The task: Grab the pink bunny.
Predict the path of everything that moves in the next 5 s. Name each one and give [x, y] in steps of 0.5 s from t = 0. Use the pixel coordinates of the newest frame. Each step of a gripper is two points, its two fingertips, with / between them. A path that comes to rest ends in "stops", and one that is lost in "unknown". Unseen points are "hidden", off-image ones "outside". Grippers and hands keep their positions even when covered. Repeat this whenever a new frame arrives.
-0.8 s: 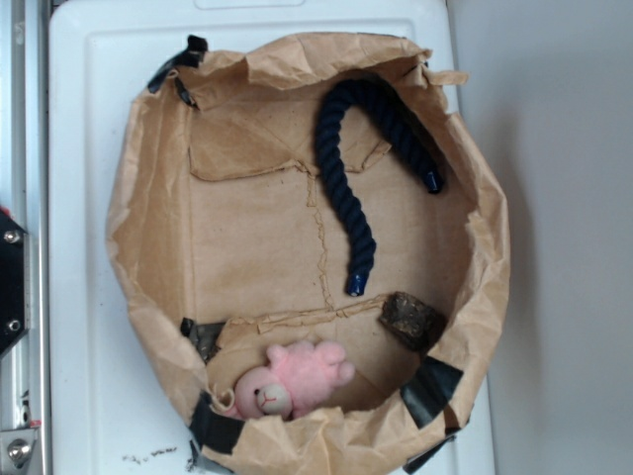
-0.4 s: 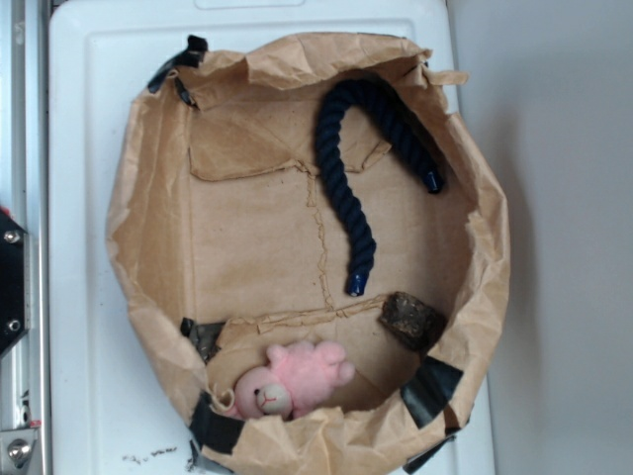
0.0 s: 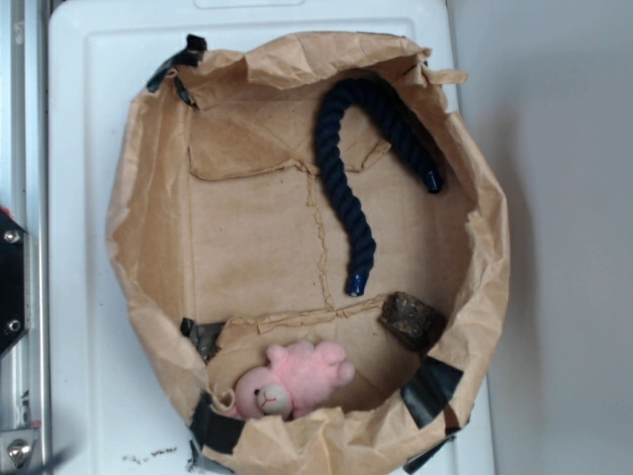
black robot gripper: outside outside outside outside [61, 211]/[129, 181] [168, 187]/[242, 158] [193, 184]/[267, 155] [210, 183]/[284, 154] [236, 229]/[308, 203] [250, 283]/[323, 263] [255, 333]/[330, 323]

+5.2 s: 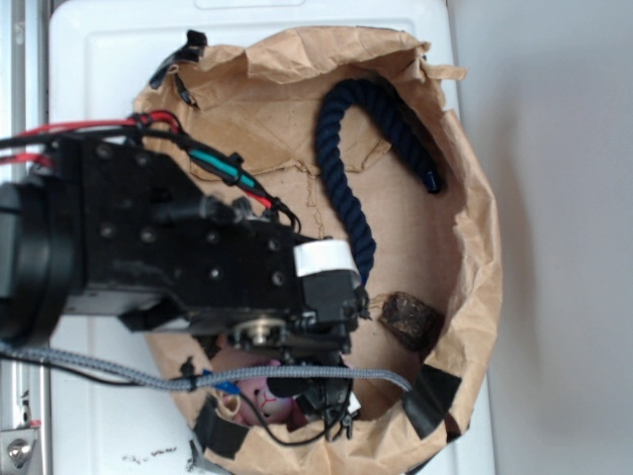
pink plush bunny: [291, 383] [287, 383] [287, 381] [287, 381] hidden hidden [289, 384] hidden [239, 370] [260, 326] [281, 283]
black robot gripper: [257, 341]/[330, 331] [257, 336]/[330, 327] [267, 342]/[340, 332] [260, 364]/[334, 349] [255, 377]/[328, 358] [270, 383]/[338, 357] [275, 379]/[336, 362] [265, 383]/[307, 373] [233, 364]/[271, 356] [257, 321]/[293, 307] [280, 278]/[316, 257]

